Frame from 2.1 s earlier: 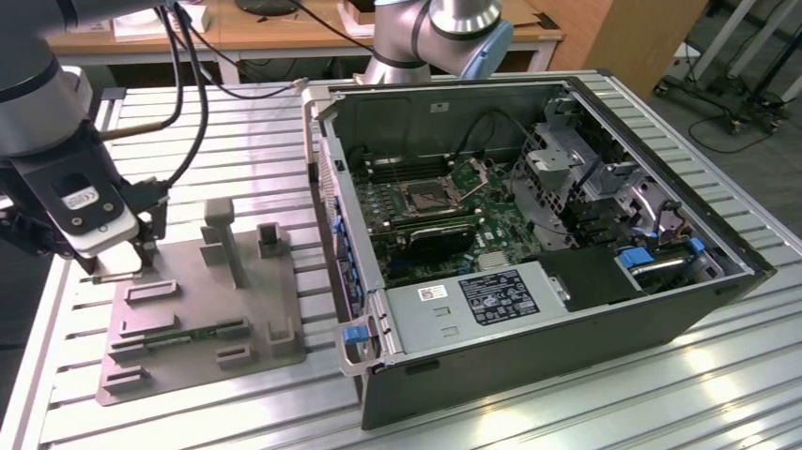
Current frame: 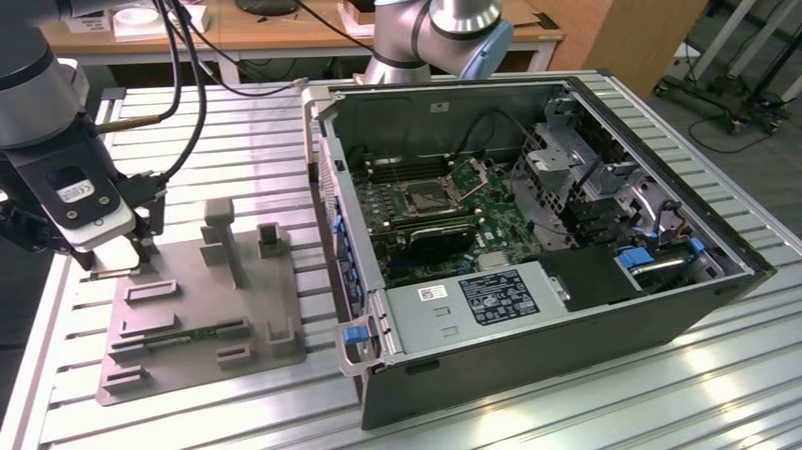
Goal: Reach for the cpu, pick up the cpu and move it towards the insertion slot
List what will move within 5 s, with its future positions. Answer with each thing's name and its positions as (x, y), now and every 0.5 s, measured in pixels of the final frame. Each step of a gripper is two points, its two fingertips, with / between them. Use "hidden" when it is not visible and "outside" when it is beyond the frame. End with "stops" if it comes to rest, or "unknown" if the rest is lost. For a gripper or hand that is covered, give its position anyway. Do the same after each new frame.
silver square CPU: (115, 257) (114, 256) (113, 255) (112, 254) (112, 252) (108, 248) (108, 247) (107, 247) (107, 246) (105, 243) (102, 239)
gripper: (144, 253)/(95, 260) (144, 253)/(95, 260) (144, 253)/(95, 260) (143, 251)/(94, 258) (141, 248)/(91, 254) (140, 245)/(89, 251) (139, 244)/(88, 250) (139, 244)/(88, 250) (139, 243)/(88, 250) (137, 240)/(86, 247) (135, 236)/(83, 242)

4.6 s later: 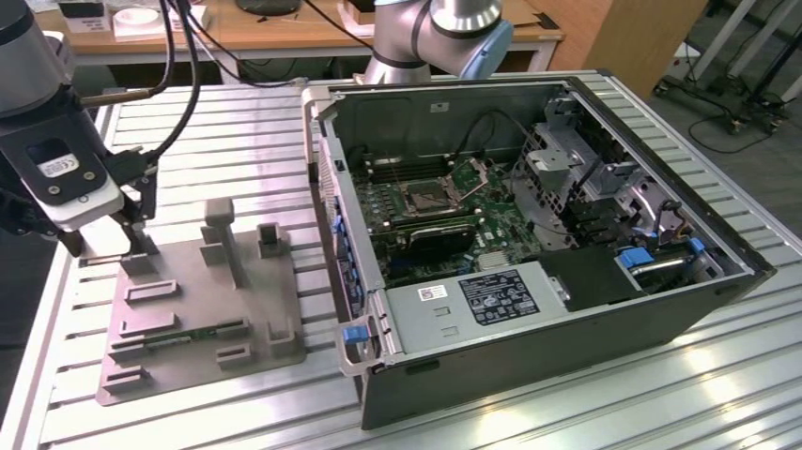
silver square CPU: (104, 243) (101, 238) (99, 234) (96, 230) (96, 230) (96, 229) (94, 226) (92, 222) (89, 220) stops
gripper: (137, 239)/(85, 246) (134, 235)/(82, 241) (132, 231)/(80, 238) (131, 228)/(77, 234) (131, 228)/(77, 234) (130, 227)/(76, 233) (129, 224)/(75, 231) (127, 221)/(73, 228) (125, 218)/(70, 224) (124, 215)/(68, 221) (122, 212)/(66, 218)

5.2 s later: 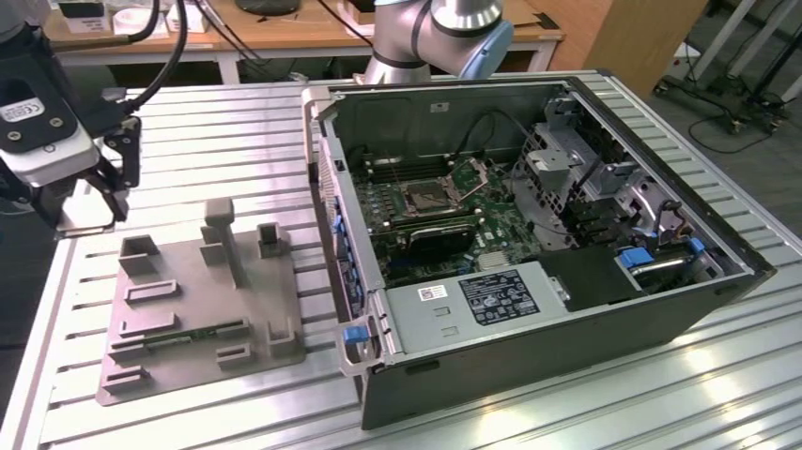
silver square CPU: (85, 214) (83, 209) (80, 205) (77, 201) (75, 197) (72, 193) (69, 188) (66, 184) stops
gripper: (121, 211)/(65, 217) (120, 208)/(63, 214) (117, 203)/(60, 209) (115, 199)/(57, 205) (113, 196)/(54, 201) (111, 192)/(52, 198) (109, 189)/(49, 194) (107, 184)/(46, 189) stops

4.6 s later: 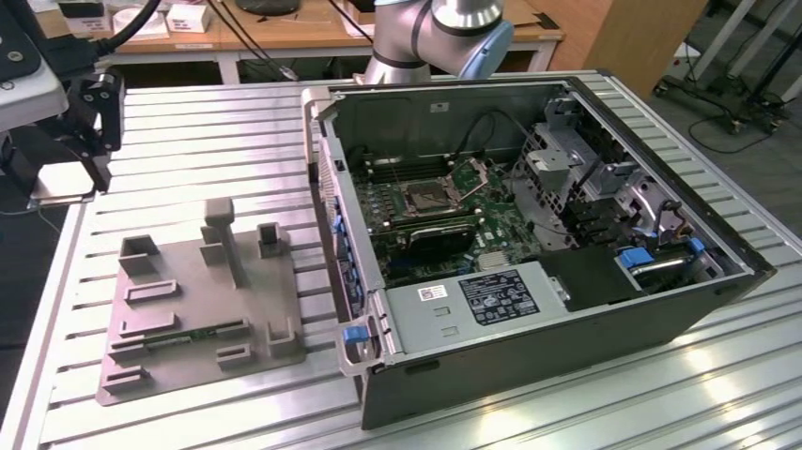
silver square CPU: (63, 181) (63, 181) (69, 181) (76, 180) (84, 179) (92, 178) (100, 178) (102, 177) (102, 177) (99, 174) (98, 171)
gripper: (104, 180)/(43, 185) (104, 180)/(43, 185) (108, 179)/(47, 185) (117, 179)/(56, 184) (123, 178)/(63, 183) (131, 177)/(71, 183) (139, 177)/(80, 182) (140, 177)/(81, 182) (140, 176)/(81, 181) (138, 172)/(78, 176) (137, 170)/(77, 175)

